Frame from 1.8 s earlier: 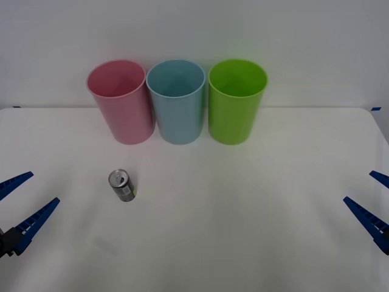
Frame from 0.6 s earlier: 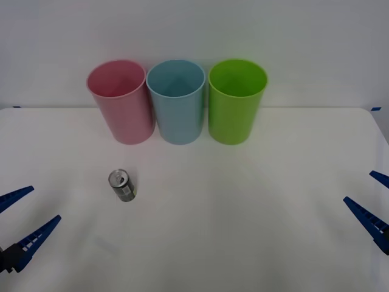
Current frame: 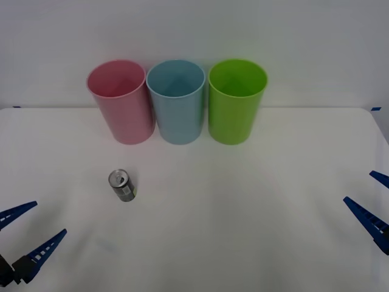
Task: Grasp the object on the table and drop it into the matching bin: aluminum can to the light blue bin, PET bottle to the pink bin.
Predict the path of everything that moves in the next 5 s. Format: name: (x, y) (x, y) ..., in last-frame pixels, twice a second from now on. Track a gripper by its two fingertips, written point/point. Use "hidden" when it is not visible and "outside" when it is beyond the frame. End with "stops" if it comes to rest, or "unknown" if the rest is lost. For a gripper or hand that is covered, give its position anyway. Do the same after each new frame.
robot's left gripper: (62, 228)/(34, 203) (72, 225)/(44, 203) (86, 219)/(57, 198) (98, 210)/(71, 191) (110, 203)/(83, 185) (121, 197)/(93, 180) (128, 190)/(102, 174) (135, 186)/(110, 170) (140, 185)/(116, 169) (136, 182)/(120, 171) (128, 177)/(127, 176)

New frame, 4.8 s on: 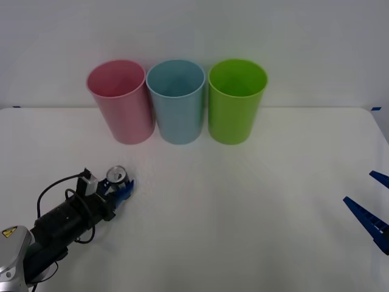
aluminum can: (120, 182) (113, 177) (107, 172) (101, 164) (95, 139) (95, 113) (106, 85) (120, 66) (135, 51) (150, 36) (157, 29)
robot's left gripper: (130, 178)/(125, 175) (127, 176)/(125, 175) (119, 172)/(117, 171) (111, 157)/(109, 155) (105, 132)/(103, 131) (102, 103)/(100, 102) (114, 74)/(112, 73) (134, 53)/(132, 52) (153, 41)/(151, 41) (161, 27)/(159, 27) (166, 22)/(163, 21)

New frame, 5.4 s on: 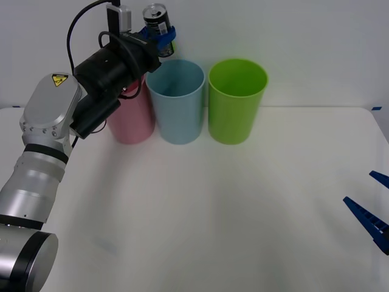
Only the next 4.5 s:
aluminum can: (159, 30) (182, 90) hidden hidden hidden hidden hidden hidden hidden hidden
robot's left gripper: (169, 23)/(165, 22) (183, 28)/(154, 18) (185, 29)/(153, 20) (176, 37)/(144, 28) (156, 47)/(126, 40) (127, 56)/(98, 50) (96, 82)/(69, 72) (65, 112)/(39, 95) (42, 140)/(16, 117) (25, 169)/outside

